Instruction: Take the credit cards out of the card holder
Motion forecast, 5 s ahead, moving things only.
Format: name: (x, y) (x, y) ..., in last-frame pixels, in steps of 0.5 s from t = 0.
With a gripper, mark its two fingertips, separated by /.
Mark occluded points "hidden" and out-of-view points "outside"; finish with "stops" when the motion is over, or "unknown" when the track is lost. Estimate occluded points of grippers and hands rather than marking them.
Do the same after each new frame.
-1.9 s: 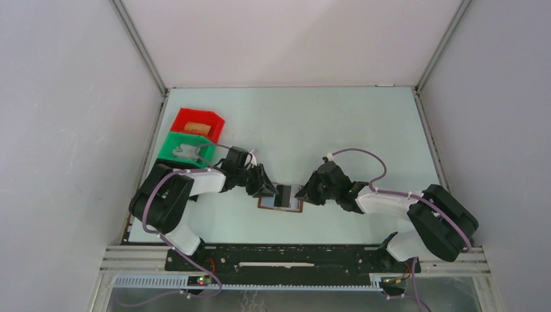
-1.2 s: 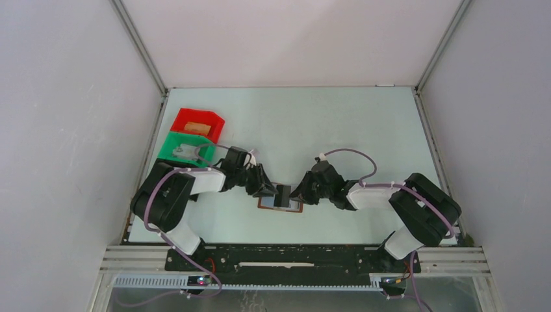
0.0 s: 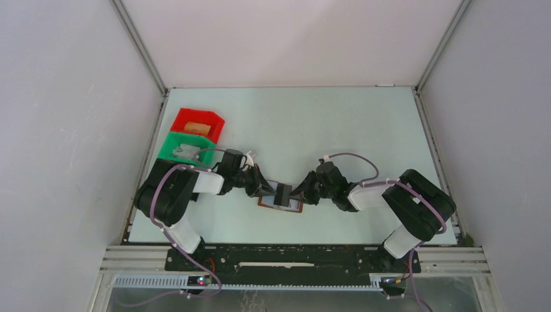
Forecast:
robot's left gripper: (277, 193)/(277, 193) (276, 190)/(277, 190) (276, 191)/(278, 190) (277, 192)/(277, 192) (275, 197)/(275, 197) (275, 202)/(277, 201) (271, 205)/(279, 202) (278, 204)/(278, 204) stops

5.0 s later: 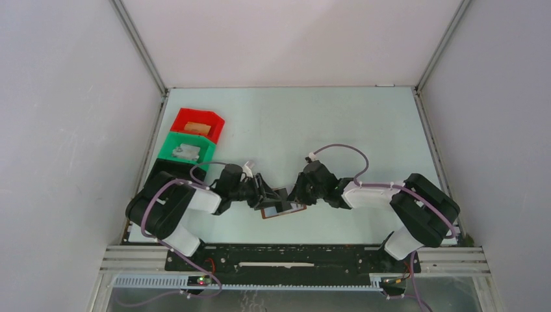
black credit card: (282, 200) (278, 200) (269, 193) hidden hidden hidden hidden hidden hidden hidden hidden
robot's left gripper: (276, 203)/(281, 198) (276, 203)/(277, 202) (274, 202)/(274, 202) (231, 166)/(231, 166) (186, 177)/(186, 177) (174, 185)/(174, 185) (174, 186)/(174, 186) (179, 171)/(179, 171) (179, 177)/(179, 177) (179, 177)/(180, 177) (174, 156)/(176, 154)
robot's right gripper: (288, 200)/(291, 201) (282, 201)/(285, 202) (286, 201)/(289, 202) (304, 192)/(308, 194) (309, 194)/(312, 195) (306, 197)/(309, 198) (299, 200)/(303, 201) stops

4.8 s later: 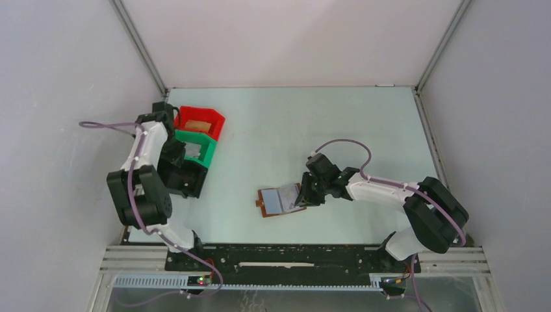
robot's left gripper: (178, 166)/(180, 163) (197, 152)/(202, 148) (245, 179)/(252, 176) (260, 191)/(267, 189) (266, 198)/(273, 196) (271, 198)/(277, 195) (272, 194)/(279, 192) (267, 192)/(274, 191) (275, 183)/(282, 182) (270, 199)/(277, 196) (275, 197)/(281, 195)
robot's right gripper: (296, 204)/(300, 205) (301, 190)/(305, 191) (294, 193)/(298, 194) (294, 197)/(298, 198) (294, 198)/(298, 199) (290, 199)/(294, 200) stops

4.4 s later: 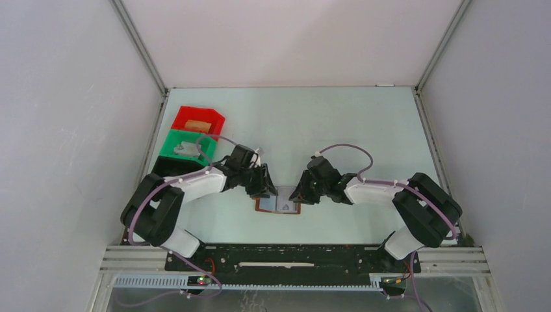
robot's left gripper: (271, 196)/(277, 194) (275, 197)/(281, 195) (276, 197)/(282, 195) (270, 194)/(276, 191) (269, 198)/(275, 196) (273, 197)/(279, 195) (267, 194)/(273, 191) (248, 177)/(255, 173) (260, 190)/(266, 187) (263, 197)/(266, 196) (266, 197)/(266, 197)
robot's right gripper: (291, 198)/(294, 200) (288, 198)/(292, 200) (283, 196)/(286, 198) (288, 193)/(292, 195) (292, 198)/(296, 200) (286, 198)/(290, 200) (272, 192)/(277, 194) (266, 196)/(271, 198) (276, 196)/(279, 197) (277, 196)/(279, 197) (280, 197)/(280, 197)

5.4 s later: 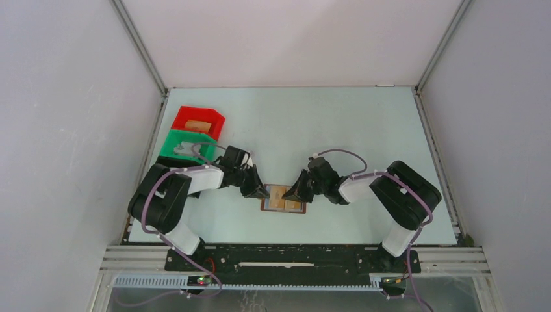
orange credit card: (277, 197) (279, 197) (280, 197) (290, 198) (289, 198) (289, 198) (295, 198) (294, 192) (289, 186) (280, 181) (249, 151)
robot's left gripper: (269, 196)/(269, 196) (270, 196)/(270, 196) (271, 196)/(271, 196) (271, 196)/(271, 196) (271, 196)/(271, 196) (271, 196)/(271, 196) (270, 196)/(270, 196) (257, 185)/(267, 182) (268, 187)/(278, 183) (278, 183)/(279, 182) (256, 160)/(256, 160)
robot's right gripper: (284, 196)/(284, 196) (286, 196)/(286, 196) (287, 197)/(287, 197) (291, 197)/(291, 197) (287, 194)/(290, 197) (287, 197)/(287, 197) (297, 197)/(297, 197) (301, 189)/(301, 189) (296, 183)/(296, 183) (286, 180)/(286, 180) (295, 173)/(300, 179)

